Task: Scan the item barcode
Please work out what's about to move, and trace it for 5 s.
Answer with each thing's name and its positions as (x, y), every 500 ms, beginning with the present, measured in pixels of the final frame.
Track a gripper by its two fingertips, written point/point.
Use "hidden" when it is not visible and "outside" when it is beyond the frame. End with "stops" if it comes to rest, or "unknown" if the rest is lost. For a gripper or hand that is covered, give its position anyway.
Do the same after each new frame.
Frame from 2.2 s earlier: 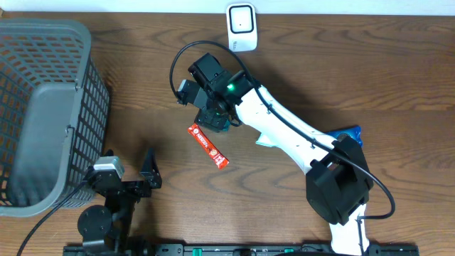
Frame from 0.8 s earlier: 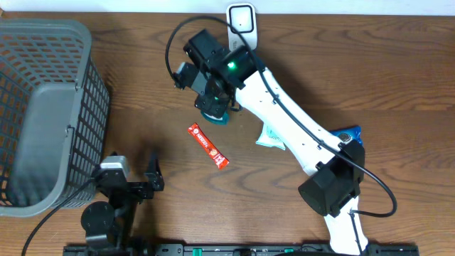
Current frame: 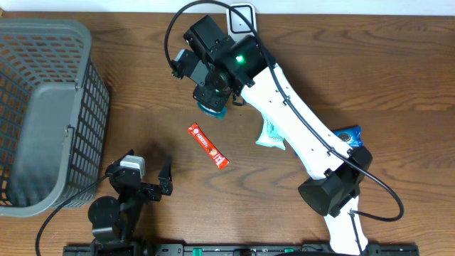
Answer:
teal mouthwash bottle: (213, 107) (217, 114) (237, 97) (253, 46) (262, 4) hidden hidden hidden (293, 20) hidden hidden
robot's right gripper: (203, 99)/(209, 89) (212, 105)/(219, 99) (236, 87)/(242, 83) (251, 40)/(259, 33) (259, 5)/outside (244, 1)/outside (241, 4)/outside (253, 8)/(259, 1) (296, 23)/(302, 16) (385, 50)/(394, 44) (450, 78)/outside

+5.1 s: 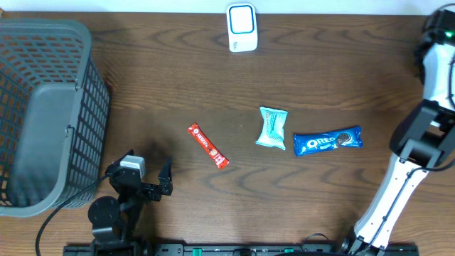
mint green wipes packet: (272, 128) (272, 128) (272, 128) (272, 128) (272, 128) (272, 128) (273, 128) (267, 123) (215, 116) (198, 117) (216, 111)
robot's right gripper: outside outside (382, 63)/(419, 57) (278, 86)/(304, 87) (240, 109)/(267, 108) (249, 115)/(273, 114) (274, 136)/(280, 135) (265, 127)/(265, 127) (213, 123)/(213, 122) (196, 121)/(196, 121) (215, 116)/(215, 117)

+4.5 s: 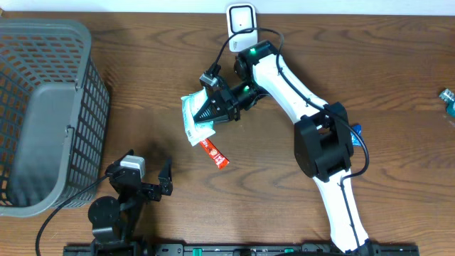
mint green wipes packet: (197, 117) (218, 111) (235, 30) hidden hidden (292, 49) hidden hidden hidden (443, 124) (443, 124)
robot's right gripper: (196, 121)/(196, 121) (218, 114)/(219, 114) (234, 30)/(235, 29) (237, 12)/(238, 12) (246, 22)/(246, 21) (308, 55)/(309, 54) (417, 81)/(418, 81) (440, 112)/outside (354, 88)/(385, 103) (316, 117)/(343, 138) (318, 142)/(329, 156)

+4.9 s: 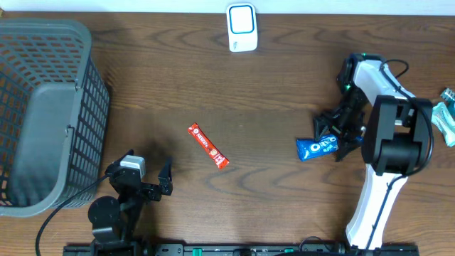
blue Oreo pack: (330, 143) (301, 118) (273, 101) (265, 103) (273, 108) (280, 114) (269, 121) (258, 127) (244, 130) (220, 118) (223, 112)
robot's right gripper: (318, 141)/(335, 159) (307, 134)/(308, 134) (264, 108)/(264, 108) (258, 119)/(279, 121) (260, 111)/(291, 107) (263, 111)/(291, 106) (296, 109)/(298, 109) (279, 122)/(279, 122) (232, 125)/(232, 125) (215, 110)/(215, 110) (208, 101)/(208, 101)

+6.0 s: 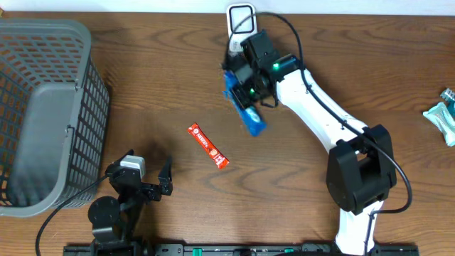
blue Oreo pack: (243, 103) (253, 107) (254, 108) (244, 104) (231, 99) (234, 113) (233, 111) (241, 103) (230, 108) (225, 80) (229, 47)
robot's right gripper: (240, 99)/(240, 99) (240, 112)/(266, 94) (244, 117)/(261, 105) (248, 124)/(248, 124) (225, 99)/(225, 99) (226, 103)/(226, 103) (225, 101)/(225, 101) (234, 85)/(234, 85) (222, 117)/(222, 117) (215, 73)/(215, 73) (223, 24)/(223, 24)

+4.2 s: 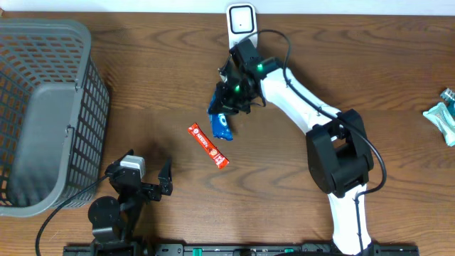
blue Oreo pack: (220, 114) (229, 58) (228, 40) (241, 41) (314, 43) (380, 76) (423, 112) stops
robot's right gripper: (211, 112)/(211, 112) (220, 53)/(220, 53) (223, 26)/(223, 26) (236, 34)/(236, 34) (309, 33)/(309, 33) (394, 68)/(394, 68) (419, 106)/(434, 116) (391, 66)/(410, 78) (247, 101)/(274, 96) (208, 144)/(229, 129) (204, 156)/(221, 140)

